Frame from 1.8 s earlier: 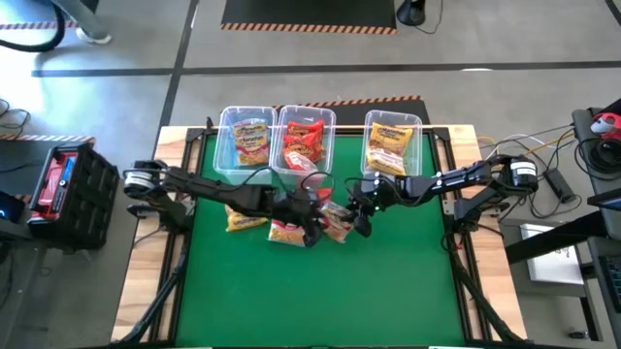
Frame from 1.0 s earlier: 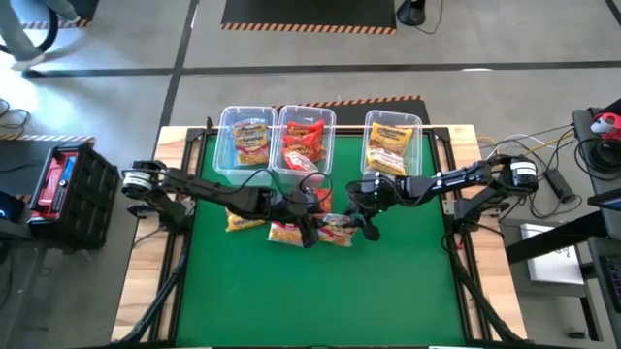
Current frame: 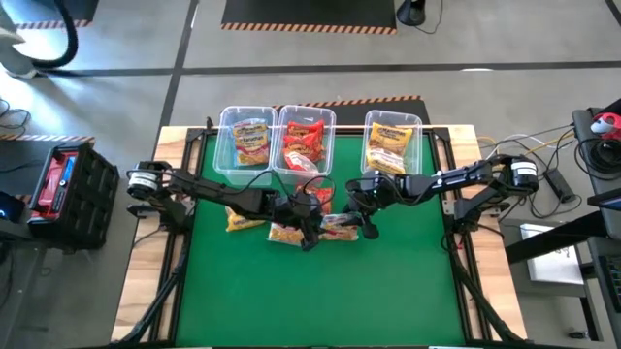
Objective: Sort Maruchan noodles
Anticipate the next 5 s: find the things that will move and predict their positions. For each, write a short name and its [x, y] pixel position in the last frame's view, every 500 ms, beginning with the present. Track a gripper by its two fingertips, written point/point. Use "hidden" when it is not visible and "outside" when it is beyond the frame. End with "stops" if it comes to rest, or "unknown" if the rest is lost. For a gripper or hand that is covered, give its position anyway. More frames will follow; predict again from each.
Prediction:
robot's left gripper: [323, 219]/[326, 230] [327, 214]/[329, 225] [332, 220]/[334, 231] [335, 225]/[337, 235] [329, 230]/[333, 239] [329, 239]/[335, 246] [327, 249]/[334, 254] [321, 249]/[330, 250] [319, 238]/[328, 236] [331, 239]/[340, 236] [331, 241]/[342, 240]
robot's right gripper: [341, 224]/[339, 217] [341, 227]/[338, 220] [337, 226]/[335, 219] [341, 232]/[338, 225] [352, 236]/[353, 230] [355, 243]/[354, 237] [359, 241]/[357, 235] [362, 240]/[360, 234] [362, 239]/[360, 233] [363, 239]/[362, 233] [367, 241]/[365, 235]

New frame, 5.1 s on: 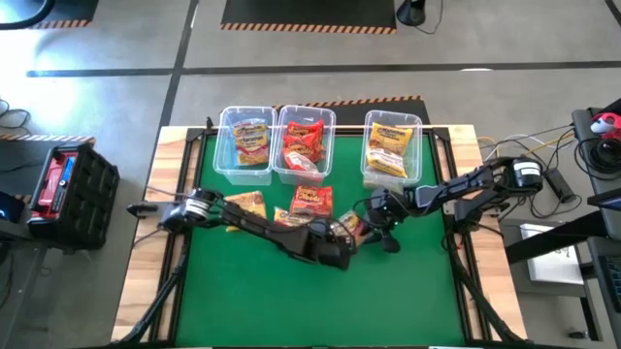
yellow and maroon noodle packet: [348, 232] [352, 240] [355, 246] [355, 249] [356, 254] [358, 257] [360, 259] [360, 259] [358, 253] [355, 248] [343, 230]
robot's left gripper: [333, 245]/[343, 244] [338, 258]/[348, 255] [343, 256]/[352, 253] [345, 252]/[354, 251] [347, 265]/[356, 264] [329, 257]/[340, 257] [341, 260]/[350, 260] [354, 262]/[361, 262] [356, 261]/[360, 261] [351, 252]/[355, 252] [344, 237]/[348, 237]
robot's right gripper: [368, 243]/[366, 237] [373, 254]/[370, 248] [375, 257]/[371, 251] [374, 257]/[371, 251] [375, 260]/[371, 254] [378, 266]/[374, 260] [378, 266]/[374, 260] [377, 265]/[373, 259] [376, 263]/[372, 257] [381, 248]/[379, 241] [385, 236]/[383, 229]

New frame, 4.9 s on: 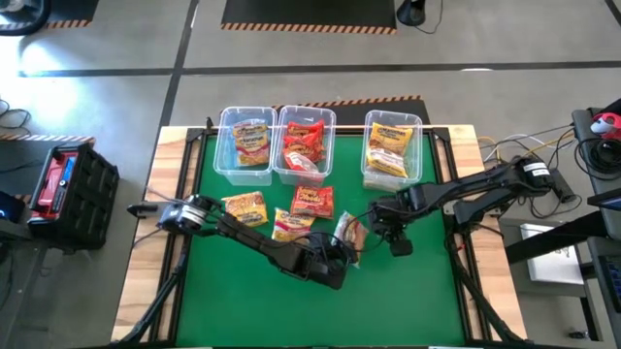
yellow and maroon noodle packet: [350, 238] [313, 197] [296, 158] [260, 143] [252, 152] stops
robot's left gripper: [346, 243]/[350, 243] [313, 206]/[319, 206] [281, 162]/[287, 163] [249, 127]/[253, 131] [241, 144]/[244, 148] [247, 154]/[249, 160] [240, 124]/[246, 134] [271, 146]/[278, 153] [284, 166]/[292, 172] [285, 208]/[295, 213] [277, 233]/[287, 236]
robot's right gripper: [384, 238]/[382, 231] [382, 230]/[380, 222] [381, 230]/[379, 223] [362, 210]/[362, 203] [350, 202]/[352, 195] [345, 198]/[347, 191] [345, 197]/[348, 191] [336, 206]/[339, 199] [346, 213]/[347, 206] [340, 217]/[340, 210] [333, 238]/[333, 231]

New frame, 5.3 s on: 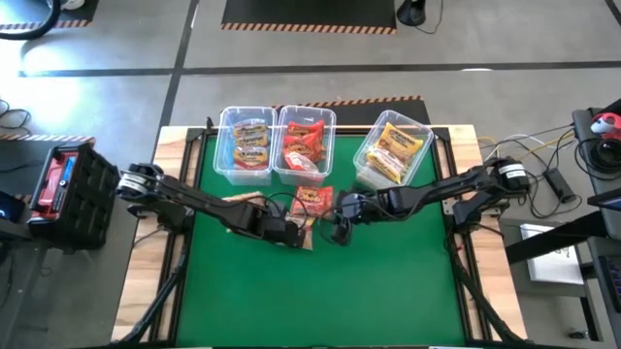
red noodle packet: [311, 202] [312, 202] [316, 206] [342, 231] [345, 235] [353, 233] stops
robot's left gripper: [283, 233]/[293, 235] [303, 230]/[312, 235] [299, 233]/[308, 241] [301, 238]/[310, 246] [329, 260]/[337, 264] [348, 264]/[357, 264] [344, 255]/[355, 256] [329, 254]/[341, 255] [331, 251]/[340, 252] [339, 244]/[347, 246] [339, 238]/[348, 241]
robot's right gripper: [328, 219]/[330, 213] [318, 207]/[322, 201] [328, 217]/[330, 211] [355, 248]/[357, 241] [357, 235]/[357, 228] [370, 239]/[369, 231] [373, 243]/[371, 236] stops

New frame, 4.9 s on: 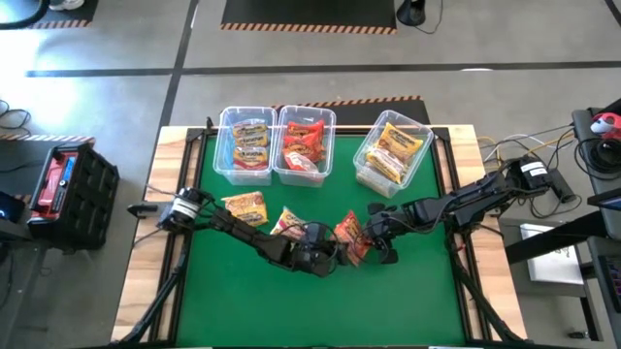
red noodle packet: [352, 238] [350, 238] [350, 238] [349, 236] [339, 215] [326, 178] [317, 151] [306, 132] [307, 139] stops
robot's left gripper: [339, 241]/[347, 243] [341, 235]/[349, 237] [345, 238]/[351, 240] [345, 238]/[351, 240] [331, 215]/[338, 216] [320, 179]/[328, 180] [312, 143]/[320, 145] [298, 124]/[304, 130] [298, 130]/[302, 137] [297, 133]/[303, 143] [290, 133]/[296, 143]
robot's right gripper: [369, 245]/[368, 238] [367, 246]/[365, 239] [364, 245]/[363, 238] [369, 237]/[368, 229] [367, 243]/[365, 236] [368, 245]/[366, 237] [360, 235]/[359, 228] [348, 217]/[350, 211] [339, 216]/[342, 211] [340, 214]/[343, 209] [345, 217]/[348, 212]

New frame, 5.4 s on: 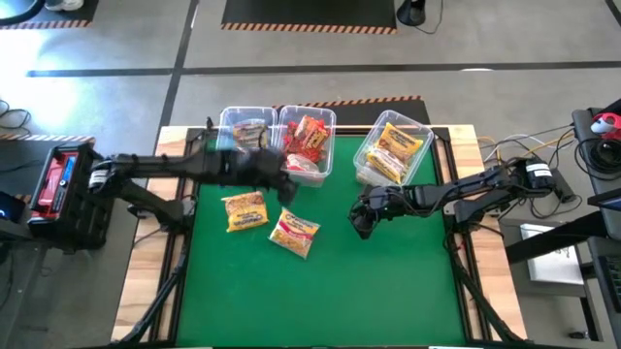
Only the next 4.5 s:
yellow and maroon noodle packet: [294, 233] [294, 233] [294, 233] [294, 233] [295, 233] [302, 232] [329, 229] [336, 228] [335, 227] [331, 228]
robot's left gripper: [290, 172]/[298, 181] [283, 212]/[293, 215] [285, 233]/[297, 234] [281, 241]/[293, 242] [269, 238]/[279, 244] [280, 236]/[288, 243] [314, 237]/[321, 244] [313, 239]/[322, 244] [312, 234]/[322, 237] [317, 236]/[325, 238]
robot's right gripper: [348, 216]/[351, 212] [351, 233]/[353, 228] [351, 234]/[353, 229] [351, 234]/[353, 229] [350, 232]/[352, 227] [347, 225]/[349, 221] [346, 227]/[349, 223] [352, 225]/[356, 221] [349, 233]/[352, 229] [343, 236]/[347, 232]

